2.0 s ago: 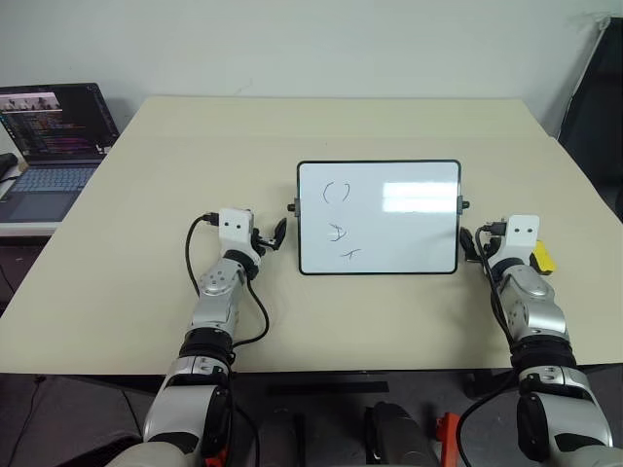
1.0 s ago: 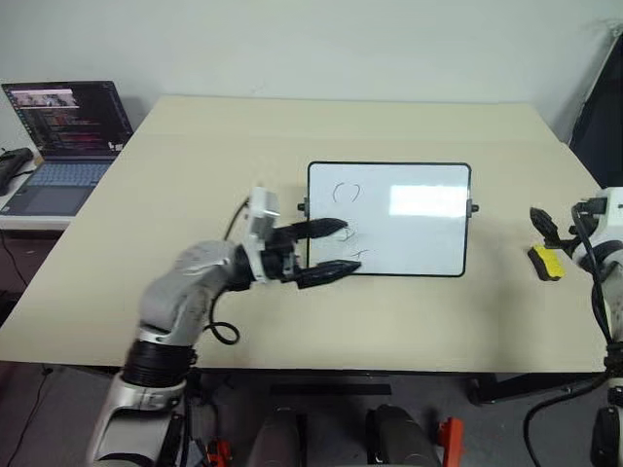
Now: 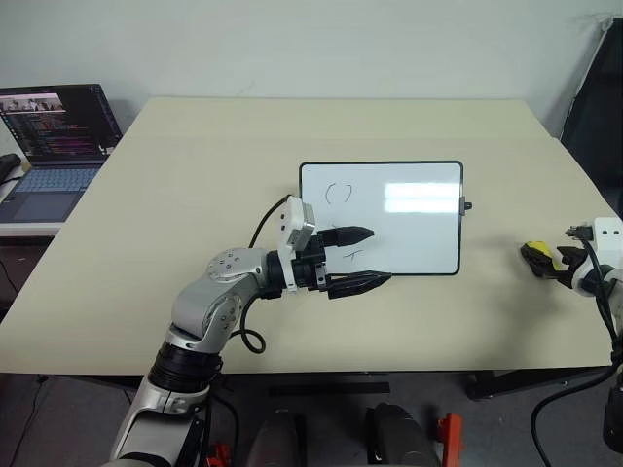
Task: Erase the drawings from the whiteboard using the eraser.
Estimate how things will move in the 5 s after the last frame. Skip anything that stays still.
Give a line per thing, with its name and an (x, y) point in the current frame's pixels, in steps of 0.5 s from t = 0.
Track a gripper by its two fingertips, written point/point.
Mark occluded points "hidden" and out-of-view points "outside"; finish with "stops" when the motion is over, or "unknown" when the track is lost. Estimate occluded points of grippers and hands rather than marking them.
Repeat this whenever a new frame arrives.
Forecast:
yellow and black eraser: (539, 259) (539, 259) (539, 259) (459, 130) (382, 159) (365, 166) (365, 166) (365, 166) (349, 216) (376, 172) (478, 211)
left gripper: (375, 233)/(392, 274) (372, 236)/(389, 278) (366, 233)/(385, 274) (276, 214)/(299, 248) (262, 226)/(288, 258) (260, 226)/(287, 257) (261, 224)/(288, 256) (263, 223)/(290, 255) (268, 224)/(295, 256) (269, 224)/(295, 257) (246, 216)/(272, 255)
right gripper: (522, 249)/(556, 247) (525, 252)/(546, 249) (527, 253)/(548, 249) (446, 129)/(469, 116) (365, 161)/(382, 144) (348, 170)/(362, 152) (350, 170)/(364, 153) (352, 171)/(367, 154) (336, 222)/(343, 203) (362, 178)/(375, 159) (459, 218)/(475, 198)

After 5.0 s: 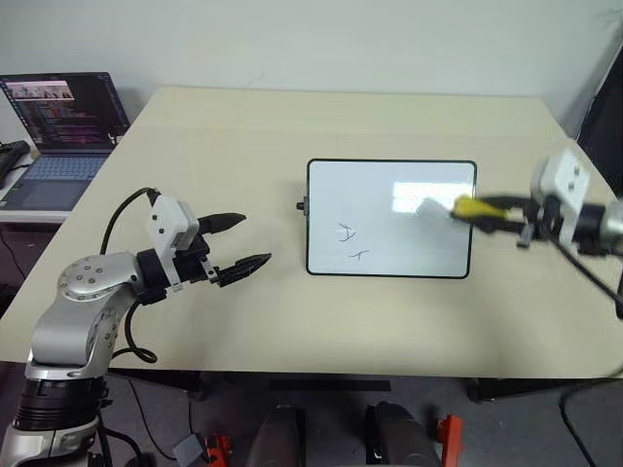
yellow and black eraser: (478, 211) (473, 203) (401, 207) (351, 205) (341, 221) (338, 234) (336, 246) (369, 181) (495, 225) (485, 204) (430, 205)
left gripper: (246, 216)/(272, 255) (250, 218)/(275, 256) (259, 222)/(282, 261) (262, 229)/(284, 267) (262, 234)/(285, 272) (264, 232)/(286, 270) (265, 230)/(287, 269) (266, 229)/(288, 268) (257, 221)/(277, 260) (257, 219)/(277, 259) (265, 225)/(284, 265)
right gripper: (459, 218)/(475, 198) (451, 209)/(470, 190) (380, 214)/(397, 195) (334, 212)/(347, 193) (328, 229)/(336, 209) (327, 241)/(333, 222) (325, 254)/(330, 234) (355, 188)/(367, 169) (473, 231)/(490, 212) (463, 210)/(482, 191) (411, 210)/(427, 191)

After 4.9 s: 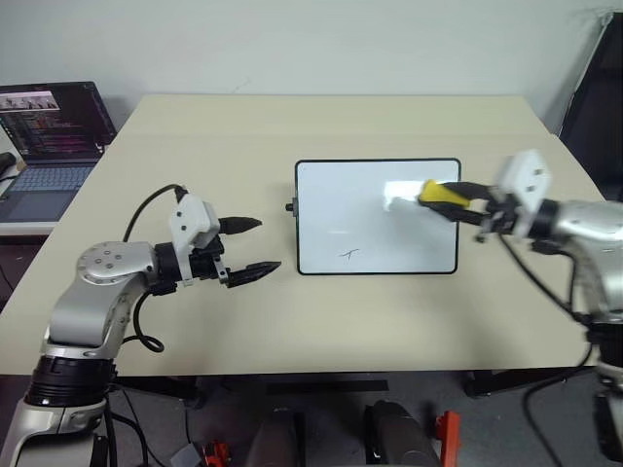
yellow and black eraser: (444, 197) (374, 233) (383, 228) (366, 228) (348, 272) (363, 224) (363, 242) (376, 231) (392, 230) (571, 237) (551, 260)
left gripper: (263, 223)/(282, 263) (273, 234)/(290, 274) (268, 233)/(283, 275) (277, 217)/(295, 259) (276, 227)/(293, 268) (277, 224)/(294, 265) (277, 225)/(295, 265) (278, 220)/(295, 261) (289, 223)/(304, 264) (372, 233)/(384, 283) (375, 236)/(386, 286)
right gripper: (424, 203)/(441, 184) (359, 238)/(371, 221) (369, 233)/(381, 216) (352, 233)/(363, 216) (336, 280)/(341, 262) (351, 230)/(359, 212) (353, 249)/(360, 231) (365, 236)/(374, 220) (379, 233)/(391, 220) (561, 232)/(582, 228) (545, 249)/(570, 247)

